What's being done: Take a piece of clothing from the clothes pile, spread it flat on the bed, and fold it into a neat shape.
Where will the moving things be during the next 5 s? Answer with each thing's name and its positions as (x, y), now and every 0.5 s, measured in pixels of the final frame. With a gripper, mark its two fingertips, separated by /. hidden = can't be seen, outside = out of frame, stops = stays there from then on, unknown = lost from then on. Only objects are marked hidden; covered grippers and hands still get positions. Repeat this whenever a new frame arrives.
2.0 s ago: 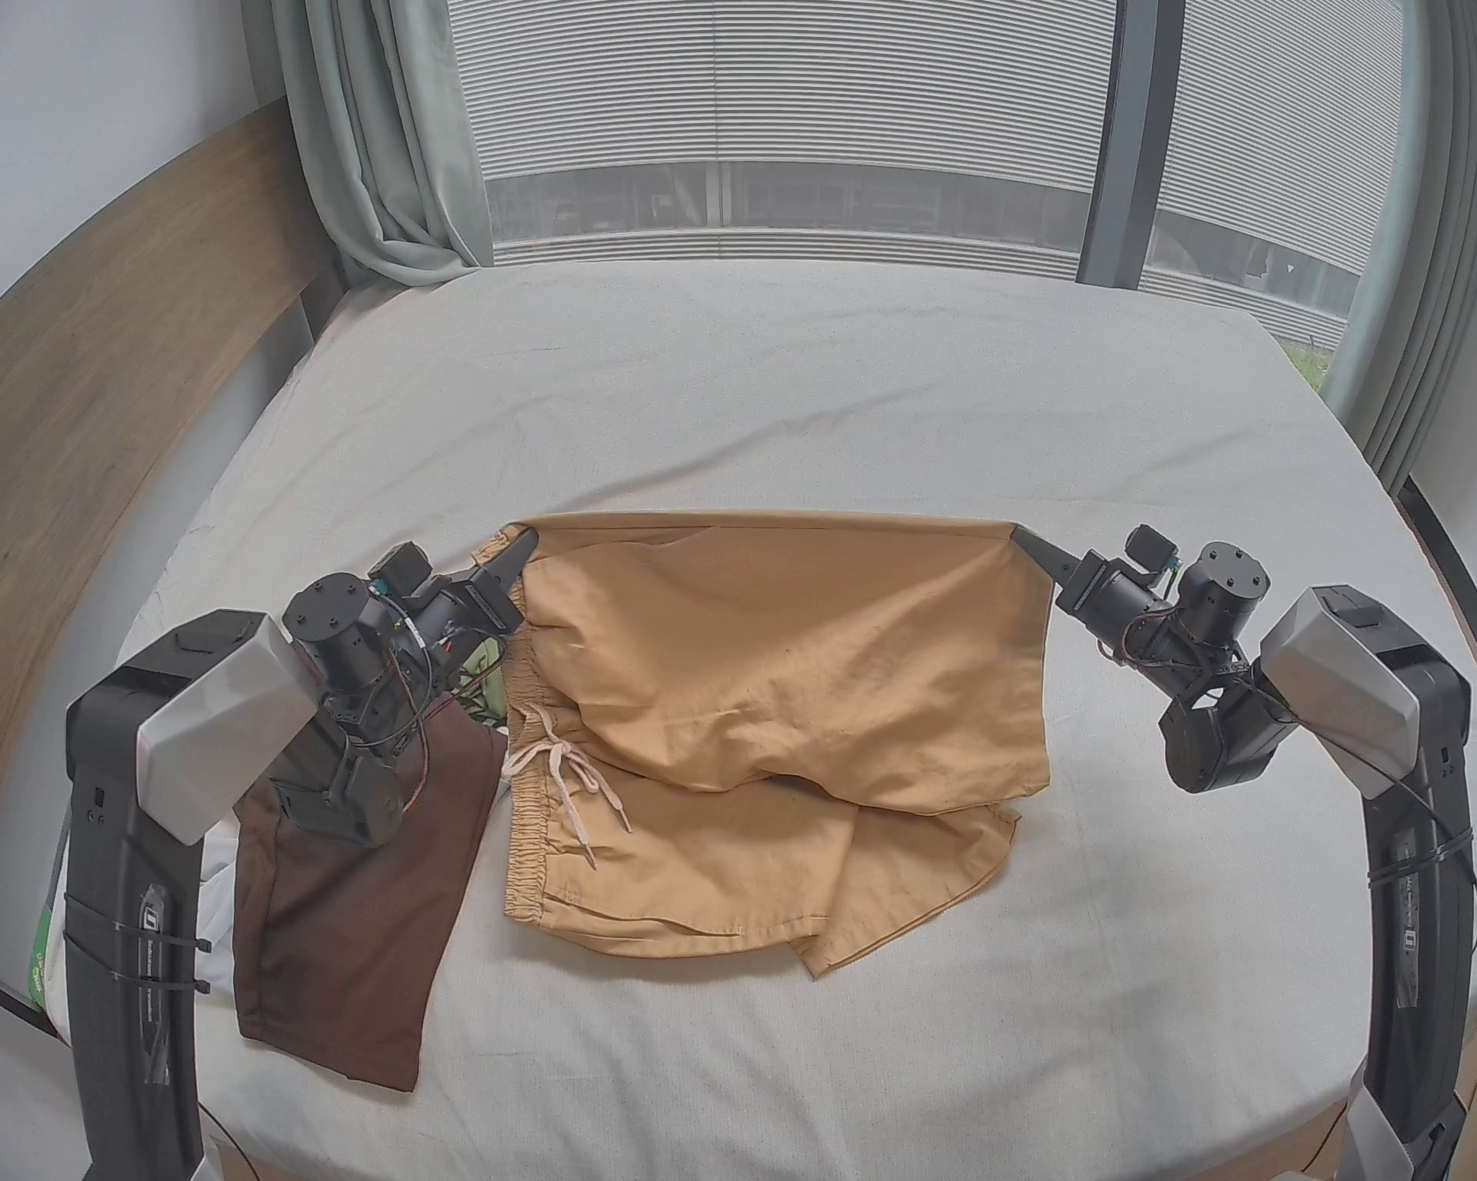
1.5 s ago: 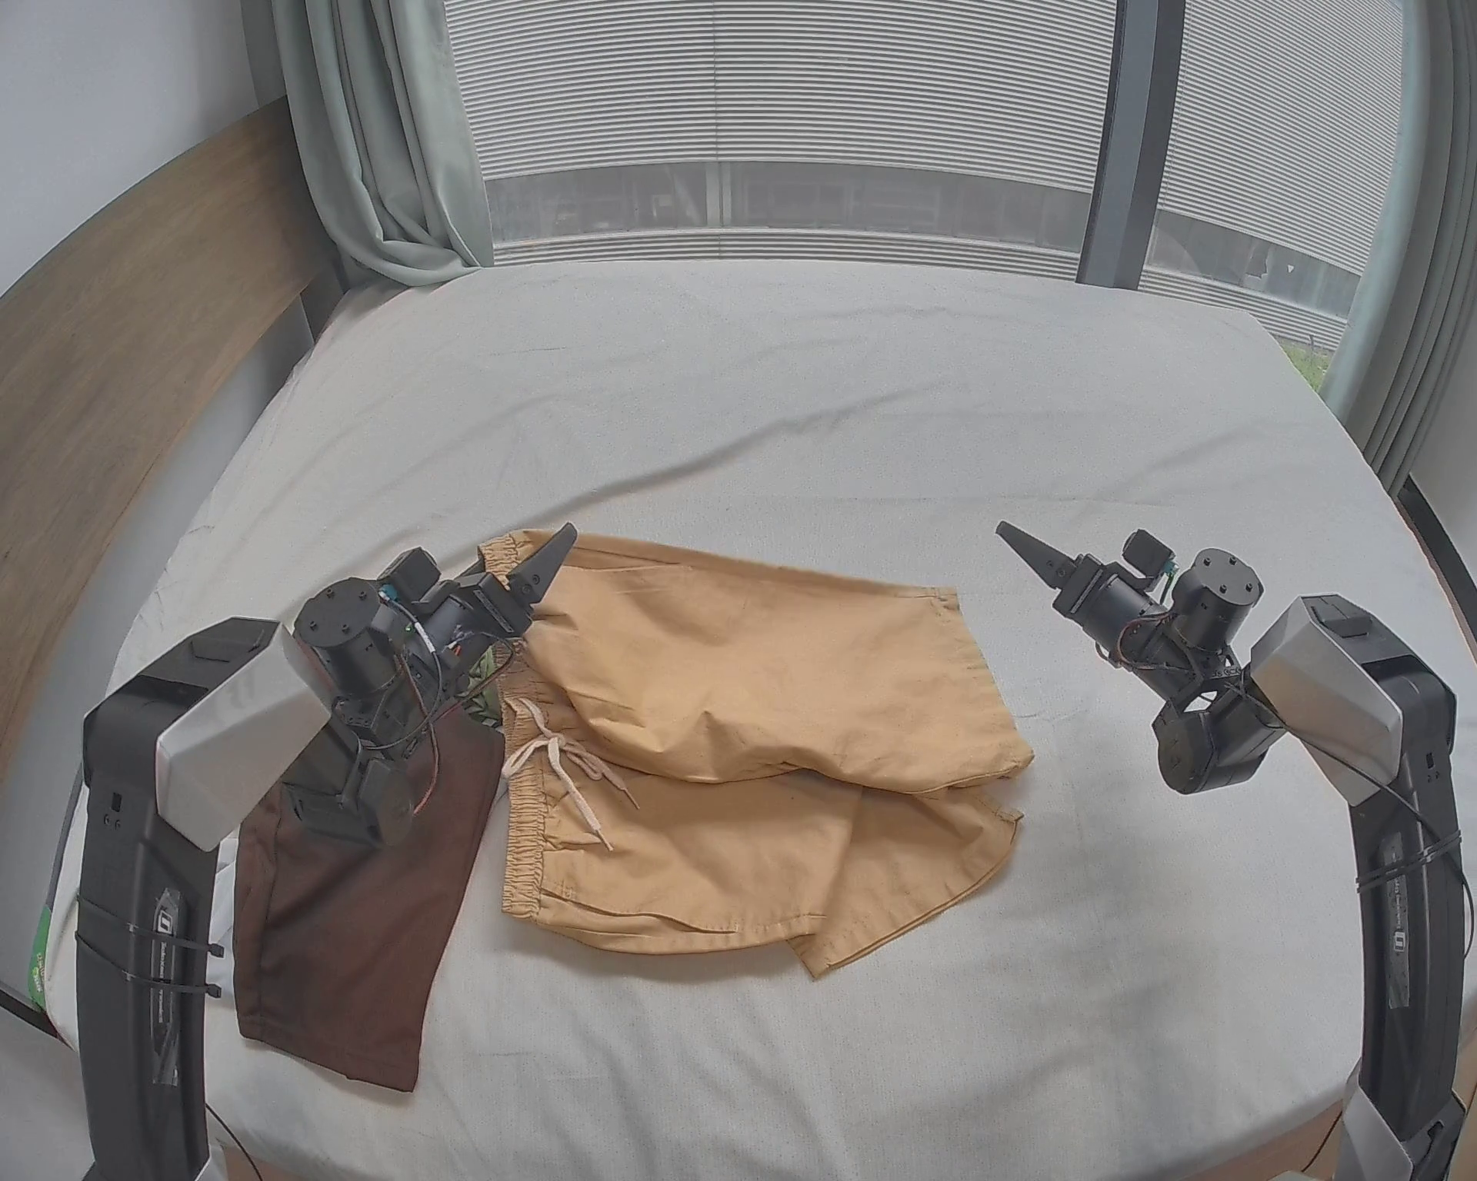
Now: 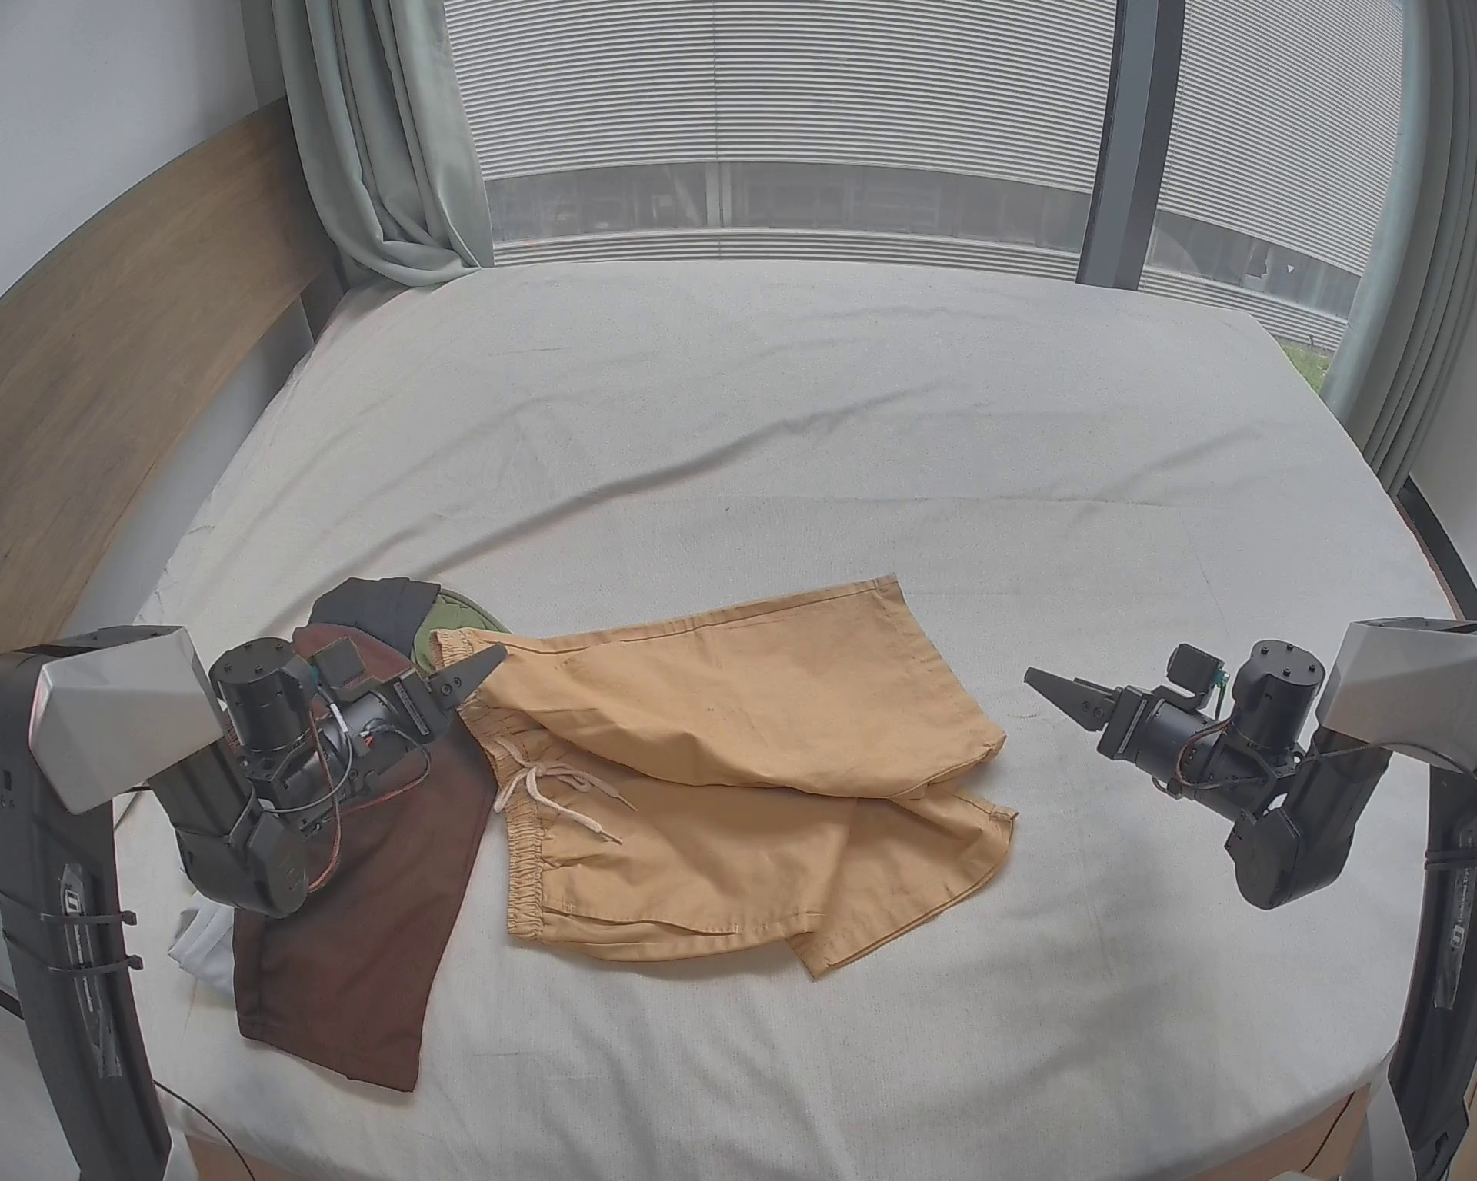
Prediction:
robot's left gripper: (440, 677)/(496, 652) (446, 744)/(506, 738) (439, 770)/(503, 781) (442, 777)/(506, 788) (445, 780)/(509, 791) (449, 786)/(513, 797) stops
robot's right gripper: (1033, 672)/(1078, 682) (1028, 735)/(1074, 747) (1006, 775)/(1056, 794) (979, 798)/(1031, 821) (997, 816)/(1002, 818) (1028, 768)/(1030, 769) (1030, 757)/(1035, 760) (980, 787)/(1032, 807) (940, 841)/(999, 850) (880, 880)/(942, 882) (901, 896)/(912, 897)

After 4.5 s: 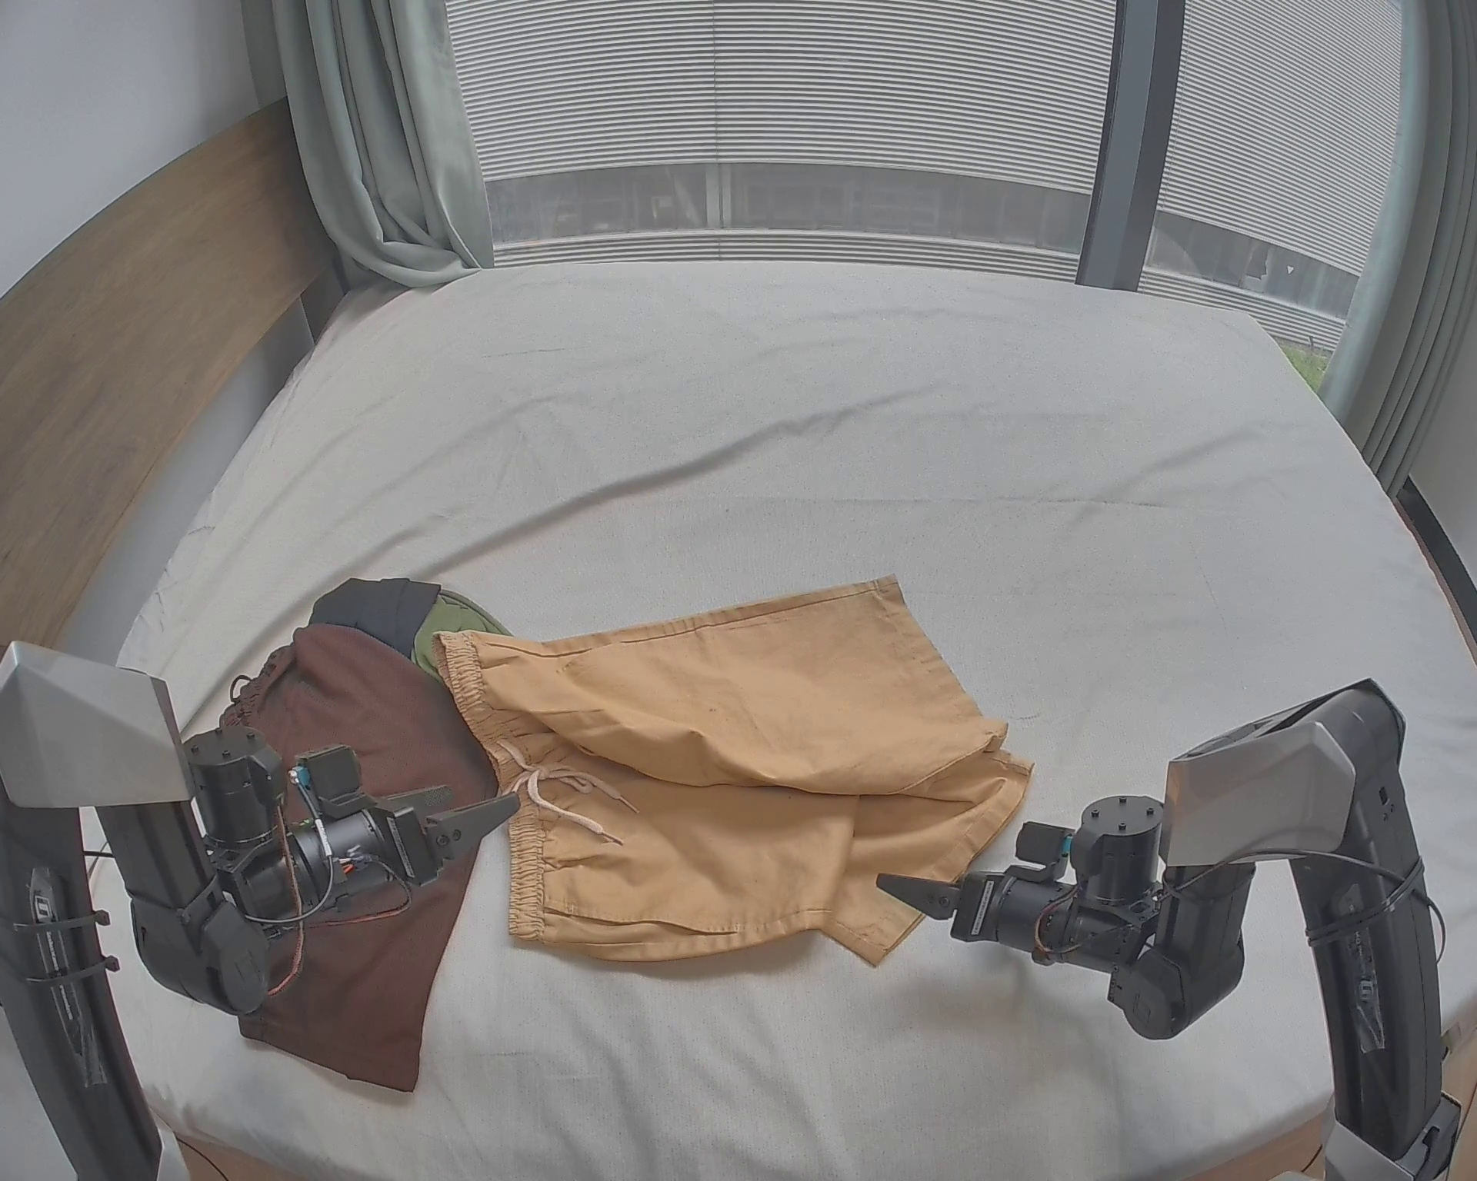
robot's left gripper: (449, 788)/(513, 799) (450, 791)/(514, 801) (450, 795)/(514, 805) (452, 799)/(515, 809) (455, 812)/(518, 823) (470, 870)/(530, 879) (500, 910)/(560, 918) (516, 916)/(578, 915) (533, 913)/(571, 913) (546, 911)/(551, 911) (546, 913)/(552, 913)
robot's right gripper: (880, 880)/(942, 882) (901, 896)/(912, 897) (963, 914)/(966, 915) (1024, 906)/(1026, 907) (1002, 895)/(1048, 903) (998, 870)/(1054, 878) (999, 864)/(1054, 873) (998, 861)/(1053, 869) (998, 864)/(1054, 872) (997, 906)/(1055, 905) (971, 952)/(1031, 945)

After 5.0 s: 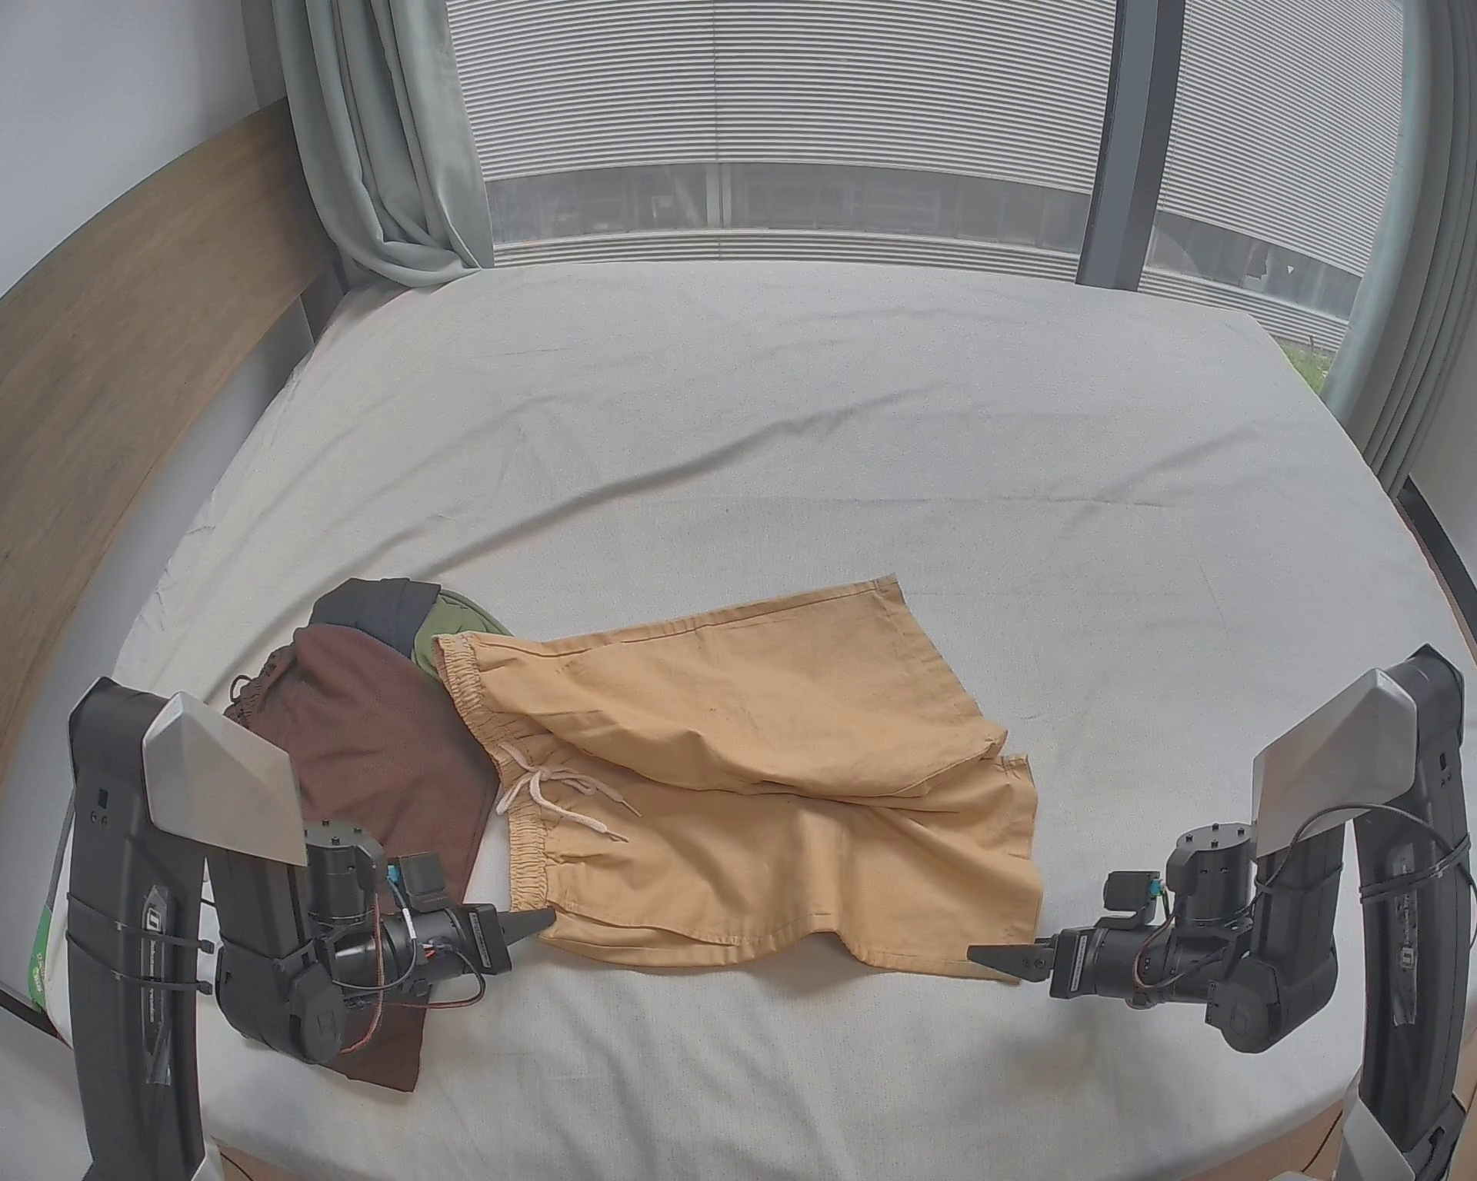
tan drawstring shorts: (755, 784) (755, 784) (755, 784) (755, 785) (755, 789) (753, 799) (748, 817) (744, 835) stops
robot's left gripper: (546, 913)/(552, 913) (547, 913)/(552, 913) (547, 914)/(552, 914) (547, 915)/(552, 915) (547, 916)/(552, 916) (520, 960)/(524, 961) (490, 999)/(495, 1000) (480, 1015)/(484, 1016) (471, 1019)/(476, 1020) (469, 1020)/(473, 1022) (470, 952)/(474, 953)
robot's right gripper: (971, 952)/(1031, 945) (997, 974)/(1002, 973) (997, 975)/(1001, 974) (965, 972)/(1024, 955) (996, 955)/(998, 954) (1005, 984)/(1008, 983) (1020, 1005)/(1023, 1004) (1022, 1020)/(1025, 1018) (1027, 1037)/(1030, 1035) (1026, 1035)/(1029, 1033) (1025, 981)/(1027, 980)

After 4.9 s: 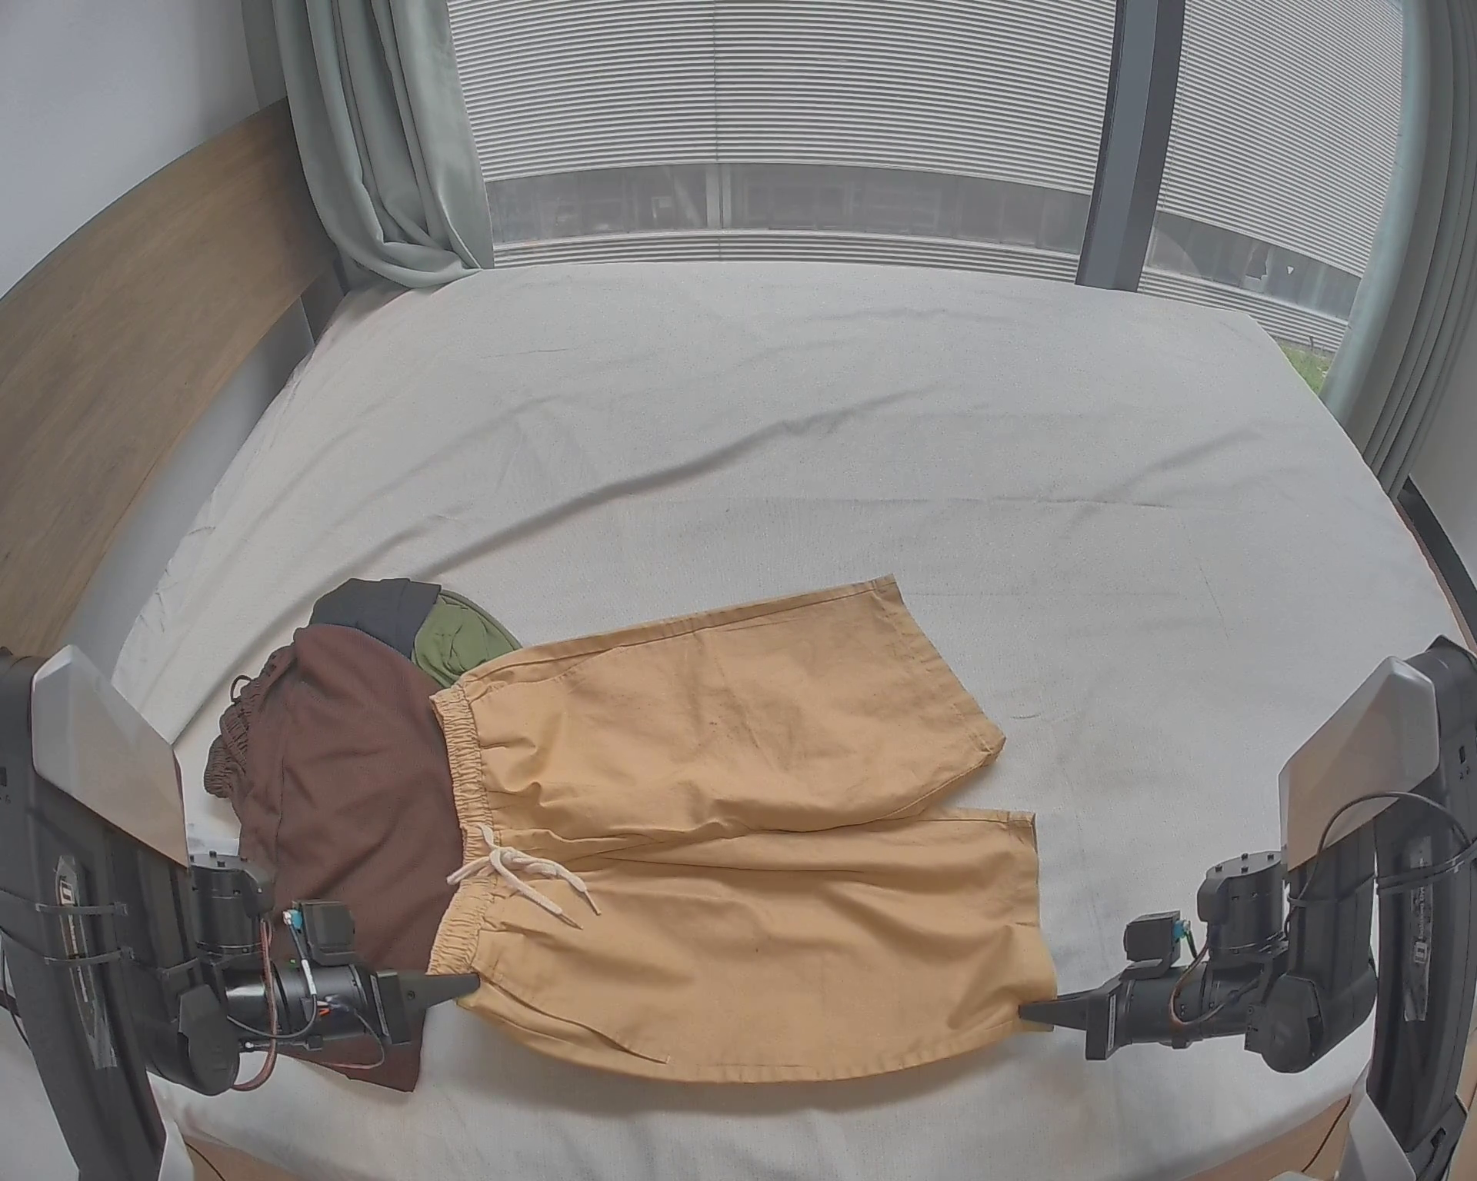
tan drawstring shorts: (738, 842) (738, 810) (738, 802) (738, 789) (738, 777) (738, 753) (742, 740) (747, 731) (748, 727) (744, 723) (738, 720)
robot's left gripper: (469, 970)/(474, 971) (474, 899)/(478, 900) (478, 887)/(482, 887) (479, 864)/(483, 863) (473, 839)/(477, 838) (463, 802)/(467, 800) (465, 784)/(469, 782) (450, 750)/(454, 748) (443, 721)/(447, 717) (439, 710)/(443, 707) (435, 698)/(439, 695)
robot's right gripper: (1024, 999)/(1027, 997) (1026, 920)/(1029, 919) (1031, 884)/(1033, 884) (1029, 869)/(1032, 869) (1032, 842)/(1035, 842) (1037, 766)/(1040, 766) (1031, 694)/(1033, 694) (1016, 644)/(1018, 645) (1000, 609)/(1001, 610) (980, 590)/(982, 591) (955, 570)/(957, 571)

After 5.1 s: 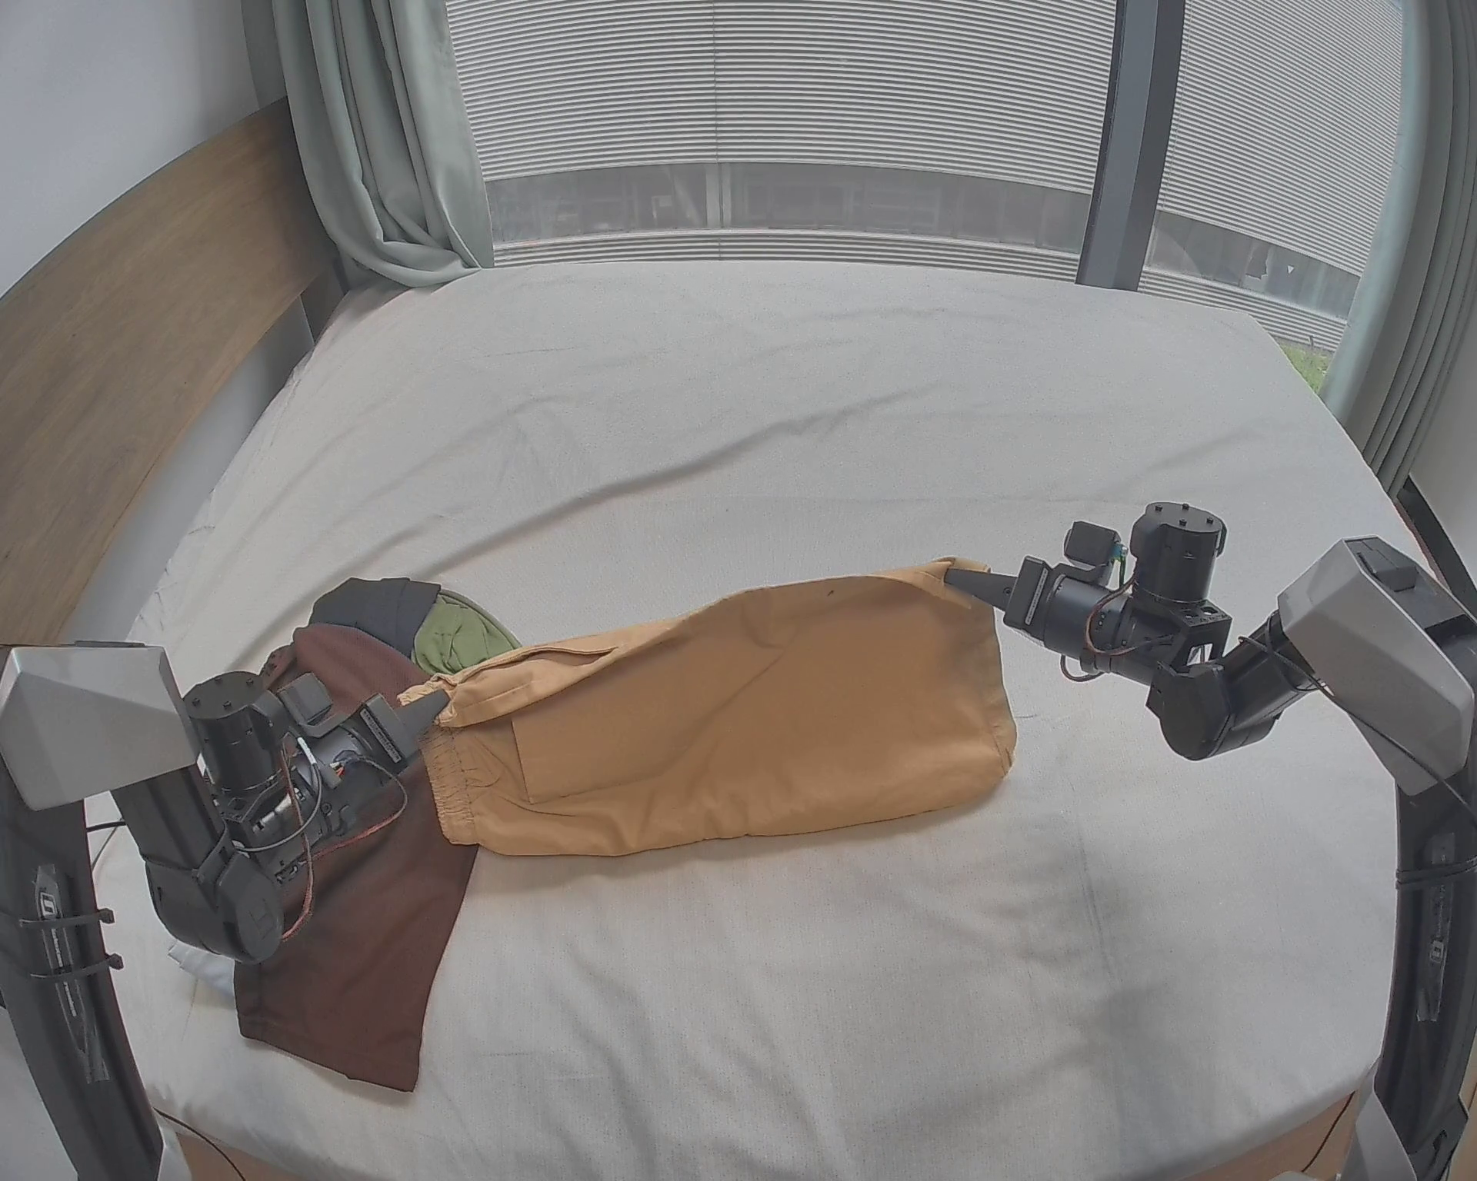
robot's left gripper: (437, 698)/(441, 694) (439, 693)/(443, 690) (415, 703)/(457, 664) (403, 694)/(450, 646) (410, 685)/(469, 650) (407, 681)/(479, 666) (410, 686)/(481, 671) (410, 686)/(481, 671) (414, 694)/(486, 679) stops
robot's right gripper: (949, 573)/(952, 574) (935, 581)/(937, 582) (902, 559)/(940, 578) (907, 589)/(956, 615) (949, 655)/(993, 667) (945, 760)/(991, 771) (931, 790)/(978, 801) (908, 798)/(956, 808) (851, 786)/(909, 799) (823, 770)/(881, 788) (854, 792)/(858, 793)

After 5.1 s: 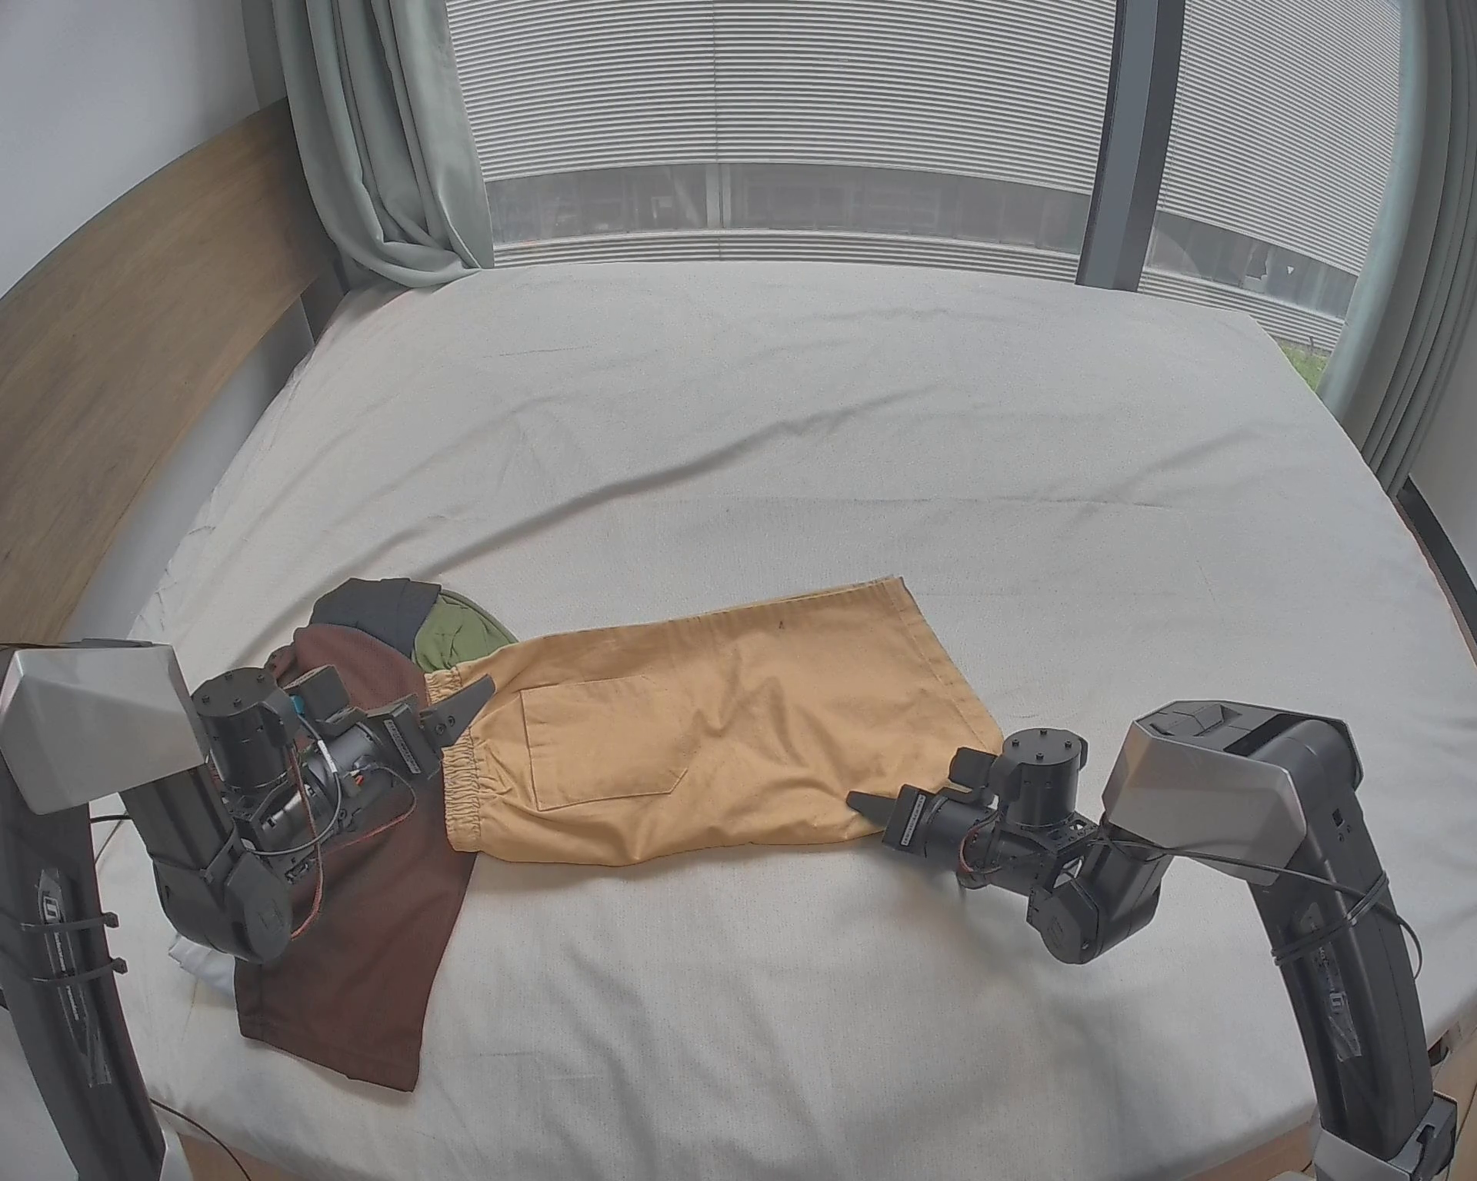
tan drawstring shorts: (720, 731) (750, 757) (808, 821) (818, 836) (827, 851) stops
robot's left gripper: (416, 697)/(487, 683) (430, 715)/(501, 704) (448, 736)/(520, 728) (454, 734)/(525, 725) (471, 747)/(539, 743) (472, 744)/(539, 743) (474, 755)/(542, 755) (477, 779)/(544, 779) (505, 832)/(570, 825) (522, 860)/(587, 845) (562, 858)/(625, 839)
robot's right gripper: (856, 796)/(860, 797) (895, 830)/(899, 831) (963, 895)/(968, 895) (985, 938)/(990, 938) (951, 958)/(1021, 960) (927, 1026)/(994, 1018) (930, 932)/(984, 922) (963, 839)/(1014, 832) (996, 786)/(1043, 778) (1014, 771)/(1059, 762) (1020, 758)/(1064, 749)

